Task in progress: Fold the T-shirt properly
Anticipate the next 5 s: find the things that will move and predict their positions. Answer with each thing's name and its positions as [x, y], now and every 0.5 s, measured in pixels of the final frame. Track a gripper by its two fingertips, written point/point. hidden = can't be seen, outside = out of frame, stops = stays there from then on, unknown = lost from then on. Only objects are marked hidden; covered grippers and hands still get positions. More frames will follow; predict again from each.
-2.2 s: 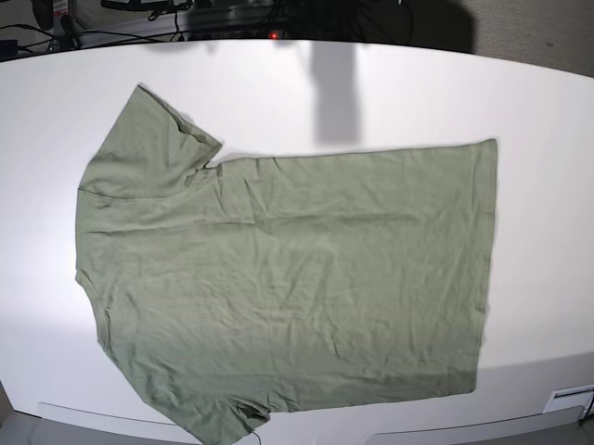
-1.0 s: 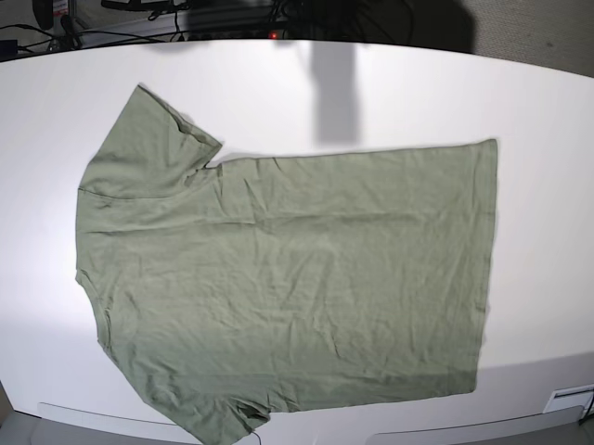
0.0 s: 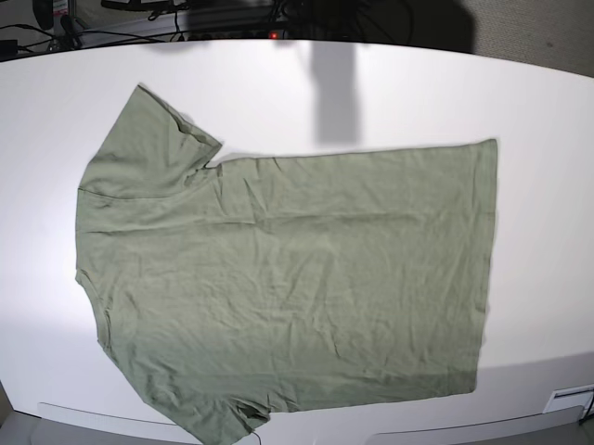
robot's left gripper: outside outside outside outside outside outside [498, 29]/[497, 29] [503, 81]/[502, 81] [491, 129]/[490, 129] [497, 174]/[494, 173] [486, 171]/[472, 163]
robot's right gripper: outside outside outside outside outside outside [199, 32]/[199, 32] [216, 72]/[215, 72] [194, 125]/[193, 125] [178, 125]/[177, 125] [202, 133]/[172, 139]

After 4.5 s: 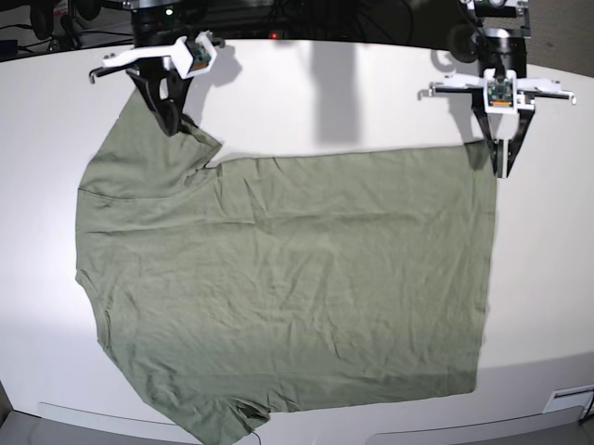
robot's left gripper: [497, 174]/[494, 173] [486, 171]/[472, 163] [505, 190]/[491, 184] [514, 199]/[505, 188] [493, 197]/[485, 184] [479, 168]/[473, 154] [463, 176]/[446, 142] [480, 160]/[464, 130] [462, 155]/[448, 125] [486, 162]/[475, 134] [488, 155]/[482, 134]
robot's right gripper: [178, 125]/[177, 125] [202, 133]/[172, 139] [182, 122]/[153, 126] [183, 68]/[167, 85] [183, 91]/[162, 110] [126, 90]/[114, 114] [117, 92]/[102, 117] stops

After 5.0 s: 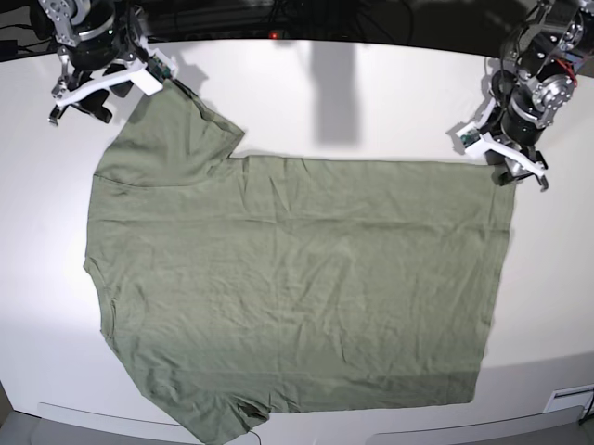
robot's left gripper: [488, 155]/[482, 134] [467, 140]/[466, 137] [472, 149]/[469, 138] [481, 155]/[477, 139] [495, 169]/[491, 153] [488, 157]/[488, 157] stops
robot's right gripper: [121, 92]/[105, 118] [135, 77]/[118, 103] [136, 79]/[118, 104] [136, 79]/[118, 104] [136, 79]/[117, 104] [138, 82]/[118, 107] [165, 69]/[133, 101] [182, 66]/[152, 98] [151, 66]/[127, 98] [140, 79]/[130, 94] [131, 103]/[130, 104]

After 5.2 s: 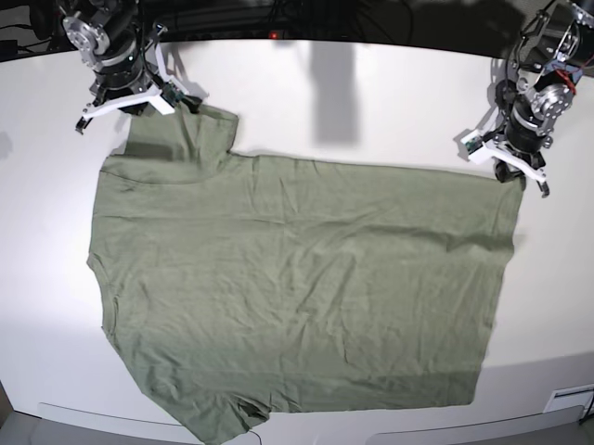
robot's right gripper: [137, 109]/[137, 110] [145, 111]/[145, 111] [174, 70]/[155, 96] [143, 84]/[127, 108] [139, 86]/[134, 97] [146, 110]/[146, 111] [175, 79]/[162, 106] [194, 97]/[181, 122] [134, 89]/[128, 114] [137, 93]/[136, 95] [118, 81]/[118, 82]

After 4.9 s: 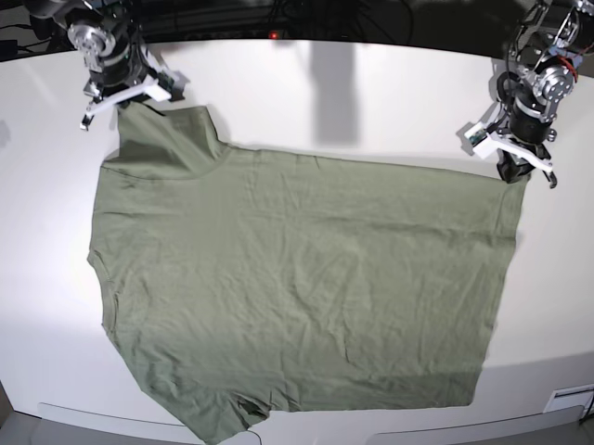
green T-shirt: [291, 274] [289, 259] [287, 257] [284, 270] [280, 286] [284, 293] [287, 299] [288, 299] [287, 300] stops
robot's left gripper: [501, 159]/[500, 158] [510, 154]/[510, 154] [501, 168]/[500, 167] [502, 236]/[501, 236] [494, 259]/[493, 259] [485, 274]/[485, 274] [477, 284]/[476, 284] [458, 285]/[458, 285] [468, 295]/[468, 295] [484, 297]/[483, 297] [482, 299]/[481, 298]
robot's right gripper: [121, 85]/[121, 86] [120, 83]/[119, 84] [108, 134]/[108, 135] [135, 169]/[134, 170] [133, 227]/[132, 228] [140, 281]/[139, 282] [137, 305]/[136, 305] [137, 296]/[136, 297] [132, 277]/[131, 278] [128, 282]/[127, 282] [122, 307]/[121, 307]

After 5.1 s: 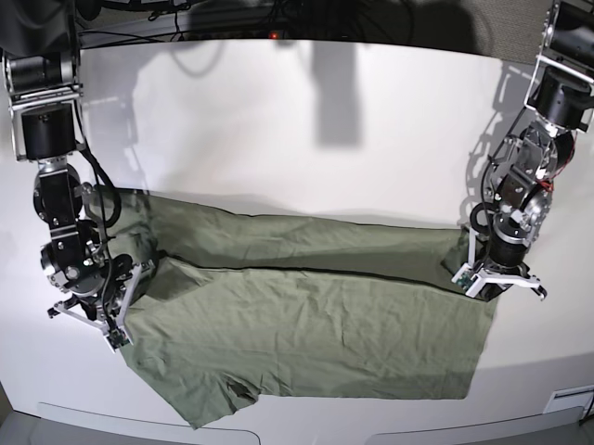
robot's left gripper: [482, 298]/[482, 298] [483, 302]/[482, 301] [487, 299]/[487, 298] [471, 307]/[471, 306] [482, 315]/[482, 315] [460, 320]/[459, 319] [473, 367]/[463, 357] [507, 335]/[494, 331] [483, 309]/[470, 306] [473, 292]/[460, 288] [492, 272]/[480, 268]
robot's right gripper: [123, 309]/[122, 310] [119, 331]/[118, 331] [120, 310]/[119, 310] [141, 297]/[140, 297] stops

